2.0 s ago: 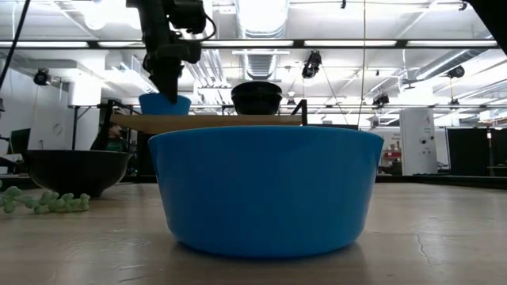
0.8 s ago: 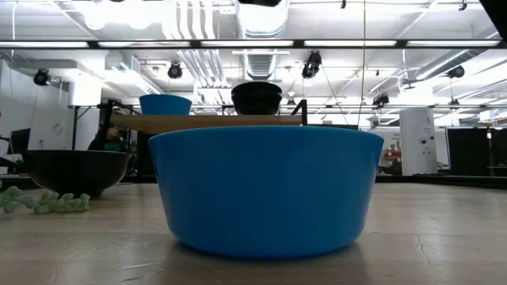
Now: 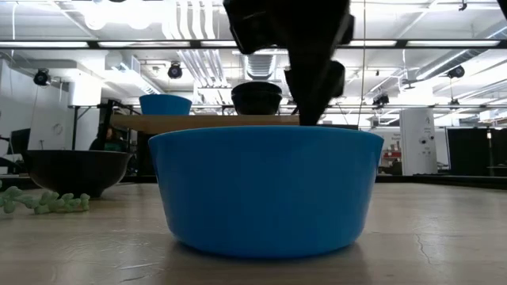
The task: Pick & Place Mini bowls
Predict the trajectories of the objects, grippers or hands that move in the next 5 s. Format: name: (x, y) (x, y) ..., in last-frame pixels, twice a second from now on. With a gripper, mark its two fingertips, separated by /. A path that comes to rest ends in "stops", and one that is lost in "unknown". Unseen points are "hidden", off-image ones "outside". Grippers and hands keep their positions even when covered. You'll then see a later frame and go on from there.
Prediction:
blue plastic bowl: (266, 188) (263, 181) (249, 145) (213, 71) (216, 28) (219, 36) (217, 41) (204, 39) (193, 27) (183, 29) (171, 60)
robot's left gripper: outside outside outside outside (156, 15)/(159, 2) (179, 27)/(183, 13) (189, 42)/(194, 28) (185, 50)/(185, 49) (178, 49)/(178, 49) (163, 39)/(163, 39) (150, 65)/(150, 65)
robot's right gripper: (306, 104)/(310, 128) (319, 163)/(330, 178) (308, 172)/(309, 173) (258, 98)/(258, 98) (251, 49)/(251, 49) (253, 58)/(253, 58) (250, 57)/(250, 57) (240, 51)/(240, 51) (222, 27)/(237, 44) outside/(263, 7) outside/(263, 5)

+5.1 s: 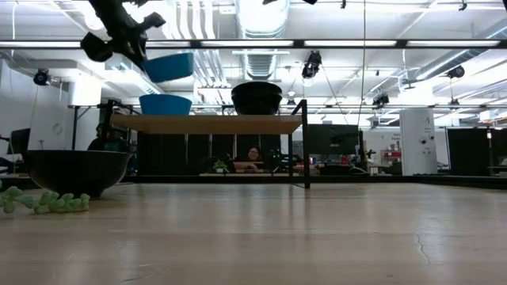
blue plastic bowl: (169, 67) (166, 86) (165, 100) stops
robot's left gripper: (149, 69)/(149, 69) (148, 94)/(148, 94) (145, 97)/(148, 96) (148, 79)/(155, 75) (162, 41)/(167, 34) (171, 19)/(174, 9) (180, 4)/outside (183, 1)/outside (185, 4)/outside (185, 5)/outside (196, 10)/outside
robot's right gripper: outside/(262, 4) outside/(262, 5) outside/(262, 7) (279, 10)/(289, 25) (337, 42)/(342, 56) (447, 66)/(437, 80) outside outside outside outside (466, 80)/(466, 80)

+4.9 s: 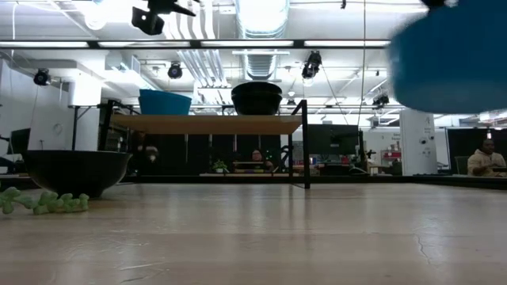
blue plastic bowl: (469, 57) (365, 46) (280, 58) (246, 47) (234, 43) (214, 33) (190, 42) (169, 67) (171, 88) (169, 94) (164, 99)
robot's left gripper: (192, 10)/outside (209, 10)/outside (219, 27)/(225, 13) (215, 39)/(222, 25) (209, 52)/(213, 43) (205, 54)/(205, 54) (166, 52)/(166, 52) (153, 67)/(153, 67) (154, 89)/(154, 89) (152, 93)/(156, 92) (149, 81)/(158, 78)
robot's right gripper: (505, 93)/(505, 93) (388, 70)/(389, 70) (311, 85)/(311, 85) (279, 76)/(279, 76) (269, 66)/(269, 66) (245, 41)/(256, 55) outside/(272, 23) (257, 2)/(272, 24) stops

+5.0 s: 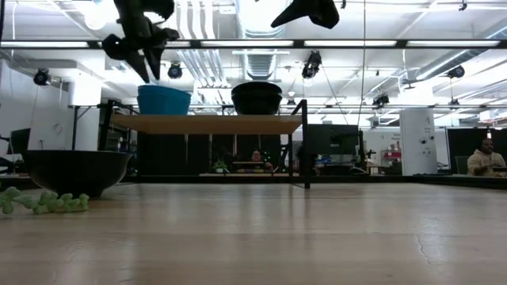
black bowl: (77, 172) (77, 172) (77, 172) (77, 172) (77, 172) (95, 154) (140, 110) (186, 67) (206, 57) (212, 58) (215, 59)
robot's left gripper: (149, 81)/(158, 78) (150, 40)/(157, 31) (113, 36)/(120, 25) (75, 102)/(85, 96) (54, 147)/(65, 141) (54, 170)/(67, 165) (106, 151)/(106, 150) (173, 76)/(174, 76) (187, 69)/(187, 69) (195, 68)/(195, 68) (197, 63)/(197, 63)
robot's right gripper: (257, 3)/(271, 26) outside/(260, 20) (246, 5)/(259, 27) (246, 4)/(259, 27) (246, 4)/(259, 27) (246, 4)/(259, 27) (246, 4)/(260, 27) (246, 6)/(262, 29) (251, 22)/(270, 44) (244, 35)/(263, 55) (246, 46)/(260, 60)

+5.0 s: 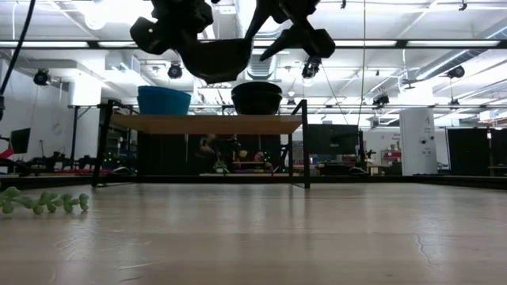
black bowl: (215, 59) (216, 48) (217, 36) (225, 33) (260, 41) (261, 63) (260, 83) (259, 91) stops
robot's left gripper: (197, 63)/(197, 63) (201, 47)/(204, 45) (207, 35)/(215, 24) (206, 12)/(214, 2) outside outside outside outside outside (191, 1)/outside outside
robot's right gripper: (246, 46)/(260, 60) (254, 54)/(254, 54) (249, 46)/(249, 46) (255, 43)/(255, 43) (281, 46)/(281, 46) (282, 64)/(282, 64) (278, 85)/(278, 85) (274, 86)/(277, 88) (269, 65)/(279, 74) (272, 27)/(273, 28) outside

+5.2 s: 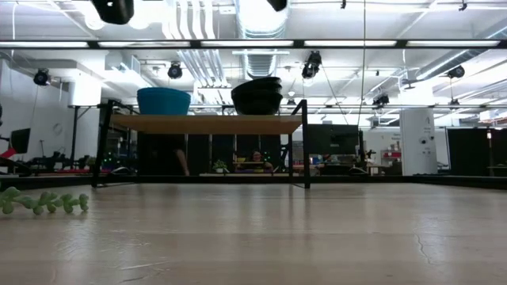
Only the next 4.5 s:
robot's left gripper: outside (130, 5)/(130, 5) (118, 19)/(118, 19) (116, 35)/(116, 35) (106, 33)/(106, 33) (105, 29)/(105, 29) (100, 38)/(100, 38) (104, 46)/(104, 46) stops
robot's right gripper: outside (271, 27)/(271, 27) (326, 45)/(326, 45) (350, 37)/(350, 37) (374, 54)/(374, 54) (390, 59)/(390, 59) (402, 62)/(402, 62) stops

